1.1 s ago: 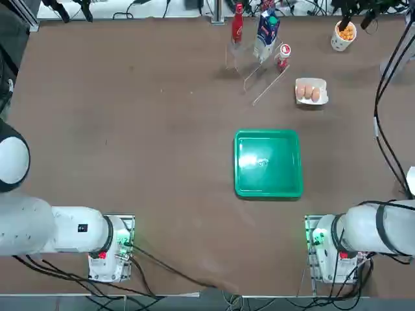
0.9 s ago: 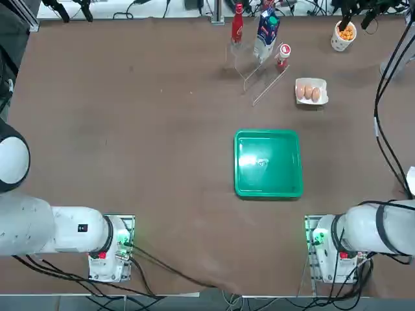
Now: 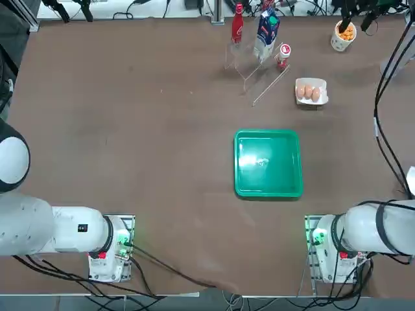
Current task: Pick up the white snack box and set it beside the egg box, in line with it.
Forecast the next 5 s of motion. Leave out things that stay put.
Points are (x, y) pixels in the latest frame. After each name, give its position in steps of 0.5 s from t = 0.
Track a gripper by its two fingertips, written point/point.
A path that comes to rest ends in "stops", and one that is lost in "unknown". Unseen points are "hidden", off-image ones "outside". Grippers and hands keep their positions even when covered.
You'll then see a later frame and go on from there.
white snack box: (414, 181) (414, 181) (414, 181) (414, 181) (414, 181) (414, 181) (414, 181) (414, 181) (414, 181) hidden (382, 82)
right gripper: (341, 32)/(363, 30) (342, 36)/(364, 34) (366, 67)/(390, 69) (393, 105)/(411, 110) (402, 139)/(414, 145) (401, 163)/(414, 170) (396, 172)/(414, 179) (399, 179)/(411, 181) (402, 181)/(407, 182) outside (364, 80)/(369, 78)

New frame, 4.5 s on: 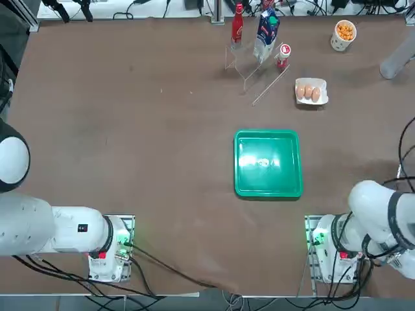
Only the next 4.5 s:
white snack box: hidden (382, 82) (370, 87) (355, 93) stops
right gripper: outside (364, 80)/(369, 78) (353, 85)/(358, 83) (340, 92)/(344, 90) (336, 91)/(344, 90) (335, 86)/(350, 84) (339, 56)/(359, 58) (339, 41)/(360, 40) (339, 25)/(360, 22) (338, 18)/(361, 13)

